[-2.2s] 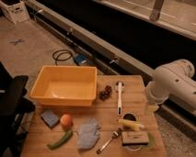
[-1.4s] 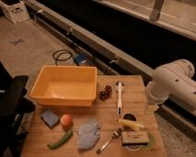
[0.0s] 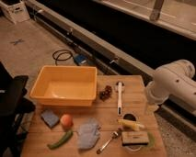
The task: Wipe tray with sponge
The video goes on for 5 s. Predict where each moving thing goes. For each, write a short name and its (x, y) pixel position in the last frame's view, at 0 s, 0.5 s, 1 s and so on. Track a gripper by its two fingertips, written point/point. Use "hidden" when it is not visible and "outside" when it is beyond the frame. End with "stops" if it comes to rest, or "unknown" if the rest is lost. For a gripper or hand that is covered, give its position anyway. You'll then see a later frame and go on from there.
robot's right gripper: (146, 114)/(143, 94) (128, 111)/(123, 91) (106, 108)/(98, 89) (107, 108)/(98, 89) (98, 108)/(89, 89) (77, 108)/(66, 91) (63, 113)/(49, 99) (63, 113)/(49, 100) (57, 114)/(43, 101) (51, 117)/(36, 106) (50, 120)/(36, 110)

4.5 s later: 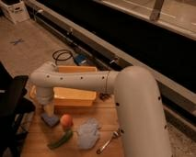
blue sponge: (50, 119) (50, 119) (50, 119) (50, 119) (50, 119) (50, 119) (50, 119) (50, 119) (50, 119) (51, 119) (51, 115)
robot's right gripper: (51, 117)/(36, 106) (50, 120)/(36, 110) (50, 121)/(36, 111) (52, 123)/(39, 113) (54, 123)/(41, 113) (55, 122)/(42, 111) (53, 121)/(40, 111) (50, 120)/(42, 115) (46, 117)/(46, 116) (44, 115)/(44, 115) (43, 110)/(42, 109)

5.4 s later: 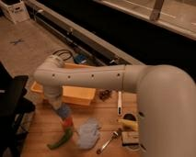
blue sponge: (63, 111) (74, 93) (85, 78) (86, 76) (85, 71) (80, 68) (73, 73) (72, 78) (72, 84) (72, 85) (74, 86)
robot's right gripper: (54, 106)/(53, 105) (67, 89)/(67, 88) (79, 73)/(78, 72) (80, 70)/(79, 69) (80, 65)/(80, 64) (75, 61)/(75, 60) (69, 67)/(68, 66) (68, 72)/(67, 71) (68, 78)/(68, 77) (68, 79)/(68, 78) (71, 80)/(70, 79)

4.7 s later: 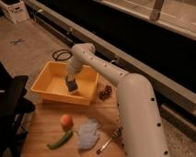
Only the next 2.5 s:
blue sponge: (72, 85) (76, 86) (71, 85) (68, 84) (72, 83) (75, 82)
robot's right gripper: (68, 79)/(68, 78) (73, 80)/(72, 79) (71, 76)/(71, 75) (63, 79)/(63, 79) (67, 83)/(66, 82) (73, 77)/(73, 76)

